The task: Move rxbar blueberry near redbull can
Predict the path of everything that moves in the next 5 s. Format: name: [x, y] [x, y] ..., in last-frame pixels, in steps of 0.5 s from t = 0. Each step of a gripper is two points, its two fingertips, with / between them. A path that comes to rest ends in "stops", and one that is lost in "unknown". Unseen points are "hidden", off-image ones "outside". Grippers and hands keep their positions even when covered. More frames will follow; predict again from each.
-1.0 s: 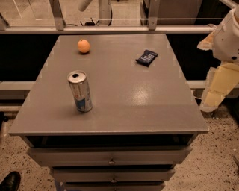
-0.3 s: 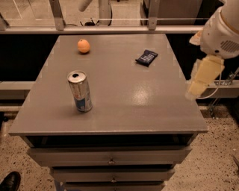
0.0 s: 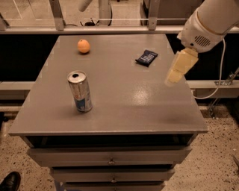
dark blue rxbar wrapper: [147, 58] [147, 58] [147, 58] [147, 58] [146, 58] [146, 58] [148, 55] [135, 56] [131, 62] [123, 72] [113, 82]
robot gripper: [168, 84]/[178, 37] [148, 72]/[163, 40] [136, 66]/[150, 43] [135, 66]/[147, 47] [135, 65]/[144, 50] [136, 64]/[142, 53] [139, 53]/[141, 49] [132, 45]/[133, 41] [128, 48]/[129, 45] [119, 62]/[120, 58] [107, 75]/[108, 71]

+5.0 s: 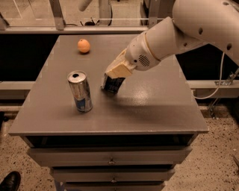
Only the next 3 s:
dark blue rxbar wrapper: [113, 82] [102, 92] [96, 100] [97, 104] [99, 112] stops
silver and blue redbull can: [80, 92] [79, 93] [74, 95] stops
robot gripper: [107, 75]/[108, 71] [94, 87]/[95, 83] [87, 98]/[87, 94] [89, 105]/[89, 101] [91, 117]/[96, 93] [111, 118]/[121, 72] [144, 96]/[155, 50]

